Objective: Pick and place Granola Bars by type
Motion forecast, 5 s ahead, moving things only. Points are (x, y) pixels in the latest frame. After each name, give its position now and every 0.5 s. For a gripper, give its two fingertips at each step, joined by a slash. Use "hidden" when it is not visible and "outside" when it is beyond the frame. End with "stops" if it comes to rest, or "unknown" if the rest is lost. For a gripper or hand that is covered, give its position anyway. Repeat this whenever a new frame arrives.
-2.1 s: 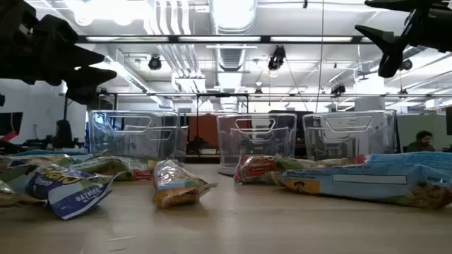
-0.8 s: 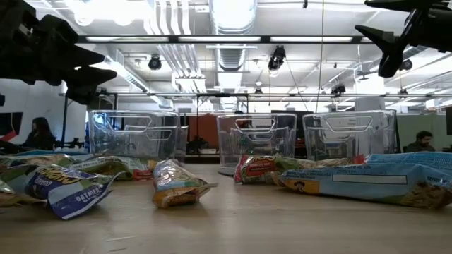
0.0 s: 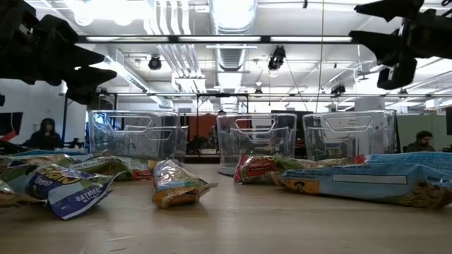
light blue granola bar: hidden hidden hidden hidden hidden hidden hidden hidden hidden (405, 80) (351, 99)
robot's right gripper: (352, 14)/(348, 34) (441, 48)/outside outside outside outside outside outside outside outside (370, 64)/(371, 66) (348, 95)/(358, 100)

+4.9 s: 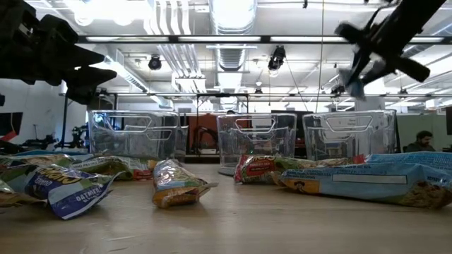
light blue granola bar: (352, 85) (344, 159) stops
dark-wrapped granola bar: hidden hidden hidden hidden hidden (445, 114) (307, 66) (262, 137) (258, 159) stops
robot's left gripper: (113, 81)/(103, 70) (113, 81)/(103, 70) (113, 81)/(103, 70) (113, 81)/(103, 70) (113, 81)/(103, 70) (113, 81)/(103, 70) (113, 81)/(103, 70) (113, 81)/(103, 70) (113, 81)/(103, 70) (113, 81)/(103, 70) (118, 55)/(113, 35)
robot's right gripper: (347, 88)/(354, 91) (321, 68)/(332, 84) outside outside outside outside (286, 53)/(287, 54) (249, 95)/(260, 106) (335, 78)/(337, 89) (413, 134)/(404, 138) (412, 137)/(408, 142)

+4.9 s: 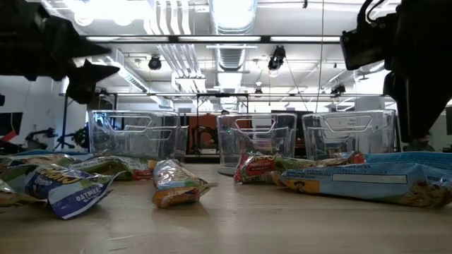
blue and red granola bar: (51, 158) (51, 158) (51, 158) (51, 158) (51, 158) (54, 161) (52, 161) (55, 163) (61, 147) (68, 126) (74, 105)
robot's left gripper: (118, 70)/(112, 55) (118, 46)/(114, 25) (113, 30)/(114, 8) (78, 83)/(89, 65) (75, 122)/(95, 113) (43, 165)/(70, 164) (39, 157)/(65, 157) (58, 157)/(82, 155) (60, 169)/(83, 167) (57, 169)/(64, 169) (99, 101)/(99, 101)
robot's right gripper: (414, 138)/(408, 143) (411, 136)/(407, 141) (412, 136)/(406, 141) (350, 110)/(365, 120) (334, 99)/(341, 105) (335, 96)/(338, 101) (336, 99)/(340, 104) (333, 100)/(339, 105) (333, 100)/(339, 105) (335, 102)/(342, 106) (336, 103)/(343, 107)

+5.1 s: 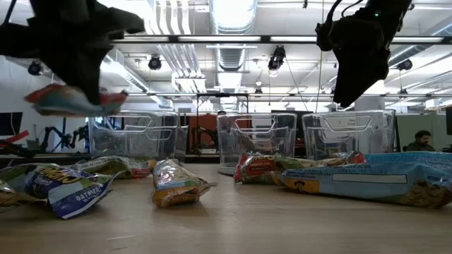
blue and red granola bar: (75, 101) (56, 155) (73, 163) (92, 145) (111, 126) (152, 61) (156, 143) (157, 160) stops
green and red granola bar: (109, 167) (109, 167) (109, 167) (114, 166) (119, 165) (121, 165) (121, 165) (121, 165) (123, 168) (125, 171) (127, 171)
robot's left gripper: (88, 105)/(88, 105) (58, 125)/(68, 125) (75, 146)/(90, 144) (79, 172)/(93, 171) (109, 149)/(109, 149) (155, 72)/(155, 72) (147, 108)/(156, 107) (154, 66)/(168, 55) (111, 134)/(131, 127) (120, 156)/(139, 154) (124, 165)/(131, 165)
robot's right gripper: (336, 103)/(343, 107) (337, 105)/(343, 109) (344, 115)/(350, 117) (345, 115)/(350, 117) (346, 115)/(351, 118) (341, 106)/(346, 110) (340, 99)/(345, 104) (334, 95)/(339, 102) (338, 95)/(343, 103) stops

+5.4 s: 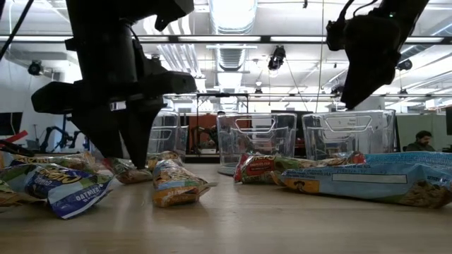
green and red granola bar: (128, 171) (126, 171) (146, 170) (143, 169) (146, 107) (148, 67) (140, 114) (133, 162) stops
robot's left gripper: (121, 165)/(137, 164) (122, 162)/(143, 159) (136, 176)/(159, 170) (139, 179)/(149, 177) (167, 63)/(169, 61) (156, 92)/(158, 91) (136, 118)/(144, 116) (149, 74)/(157, 67) (148, 62)/(153, 56) stops
robot's right gripper: (343, 103)/(348, 109) (345, 106)/(349, 111) (345, 107)/(349, 112) (346, 108)/(350, 113) (346, 108)/(350, 113) (342, 105)/(345, 110) (334, 101)/(342, 109) (335, 88)/(344, 105) (377, 69)/(391, 93) (419, 93)/(441, 115) outside

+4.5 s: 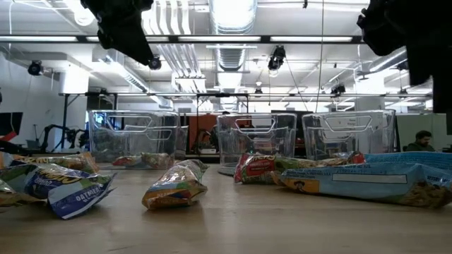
blue and red granola bar: (411, 164) (411, 164) (411, 164) (411, 164) (411, 164) (389, 144) (362, 119) (329, 96) (286, 78) (252, 64) (250, 64)
robot's left gripper: (149, 61)/(152, 57) (149, 62)/(152, 57) (153, 59)/(158, 54) (153, 59)/(158, 53) (153, 59)/(158, 54) (153, 59)/(158, 54) (153, 59)/(158, 54) (186, 45)/(189, 30) (216, 50)/(215, 34) (231, 66)/(229, 50) (236, 63)/(234, 52)
robot's right gripper: (419, 93)/(441, 115) outside (444, 139)/(445, 149) (448, 167)/(448, 174) (441, 196)/(439, 196) (437, 200)/(434, 198) (431, 185)/(432, 185) (303, 88)/(304, 89) (264, 73)/(265, 75) (258, 73)/(259, 74) (258, 74)/(259, 75)

